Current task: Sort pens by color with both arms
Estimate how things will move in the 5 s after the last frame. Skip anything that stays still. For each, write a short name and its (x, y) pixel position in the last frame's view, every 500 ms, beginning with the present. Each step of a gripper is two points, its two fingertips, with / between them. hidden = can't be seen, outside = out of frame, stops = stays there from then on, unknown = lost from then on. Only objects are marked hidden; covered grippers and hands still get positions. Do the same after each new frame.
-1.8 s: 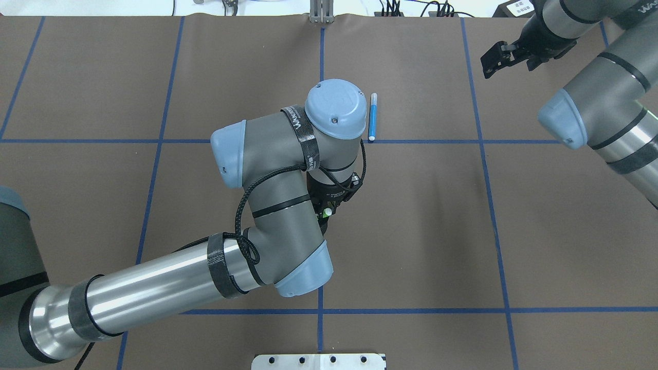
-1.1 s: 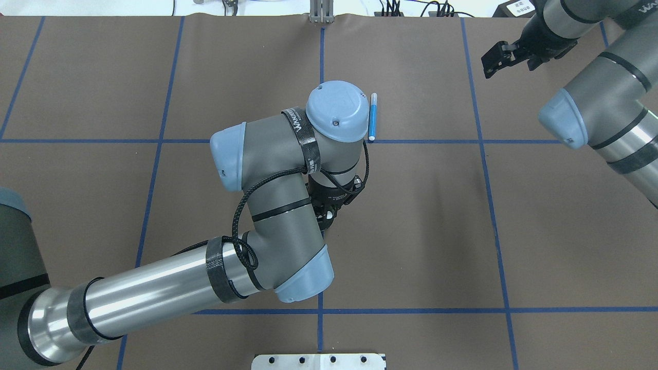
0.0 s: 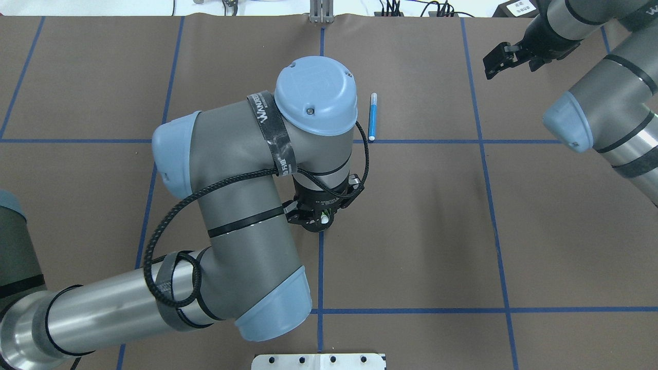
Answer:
green pen: (321, 208) (317, 186) (309, 147) hidden hidden (291, 62) (298, 84) (304, 103) (306, 108) stops
robot's left gripper: (319, 221)/(328, 217) (316, 197)/(325, 193) (306, 148)/(316, 146) (310, 99)/(320, 99) (308, 63)/(317, 64) (287, 67)/(295, 69) (288, 102)/(295, 104) (295, 114)/(303, 116) (290, 109)/(316, 116) (282, 88)/(319, 97) (237, 64)/(280, 74)
robot's right gripper: (488, 76)/(528, 68) (488, 76)/(528, 69) (487, 77)/(527, 71) (487, 77)/(527, 71) (486, 77)/(527, 71) (485, 78)/(526, 72) (485, 78)/(526, 73) (485, 78)/(526, 72) (483, 77)/(523, 71) (474, 74)/(514, 72) (443, 79)/(487, 80)

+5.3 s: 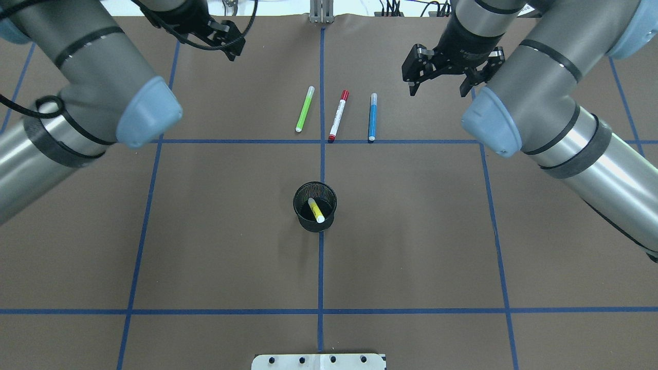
yellow pen: (316, 210) (316, 210) hidden hidden hidden hidden hidden hidden (327, 165) (332, 129) (329, 82)
robot's left gripper: (188, 40)/(232, 56) (131, 20)/(174, 40) (121, 34)/(163, 53) (119, 36)/(162, 54) (119, 35)/(162, 54) (116, 36)/(160, 55) (116, 36)/(159, 55) stops
robot's right gripper: (412, 94)/(458, 95) (354, 148)/(401, 143) (308, 180)/(353, 171) (306, 203)/(335, 196) (307, 216)/(324, 211) (311, 220)/(326, 216) (313, 221)/(326, 217) (313, 219)/(321, 217) (317, 196)/(326, 194) (328, 140)/(338, 139) (329, 93)/(339, 94)

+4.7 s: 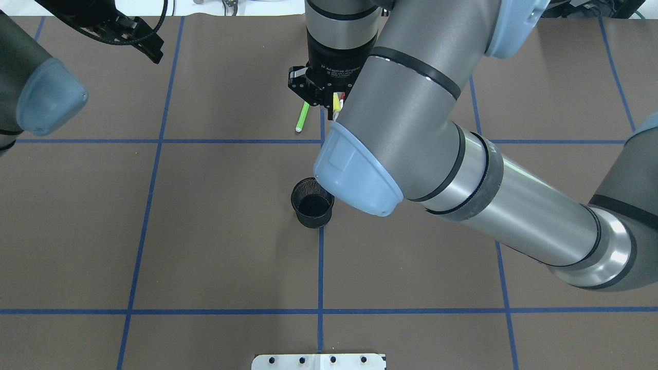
yellow pen: (336, 103) (325, 71) hidden (280, 82) (273, 94) (270, 93) (272, 99) hidden hidden (272, 100) (272, 100)
robot's left gripper: (115, 40)/(158, 59) (110, 39)/(154, 57) (76, 14)/(118, 34) (53, 1)/(93, 21) (51, 1)/(92, 22) (50, 1)/(91, 21) (45, 6)/(86, 27) (41, 10)/(82, 31) (43, 13)/(83, 33) (40, 14)/(81, 34) outside/(34, 20)
robot's right gripper: (332, 117)/(342, 117) (314, 69)/(323, 72) (290, 56)/(298, 59) (269, 96)/(275, 98) (263, 110)/(270, 112) (263, 104)/(269, 105) (250, 95)/(275, 100) (229, 71)/(267, 80) (269, 32)/(310, 41) (393, 36)/(435, 39) (557, 66)/(599, 56)

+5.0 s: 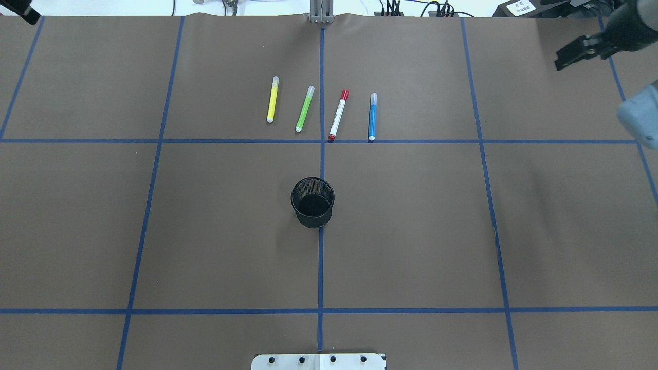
robot's left gripper: outside/(32, 20) outside outside outside outside stops
robot's right gripper: (560, 67)/(601, 56) outside outside outside outside outside outside outside outside outside outside

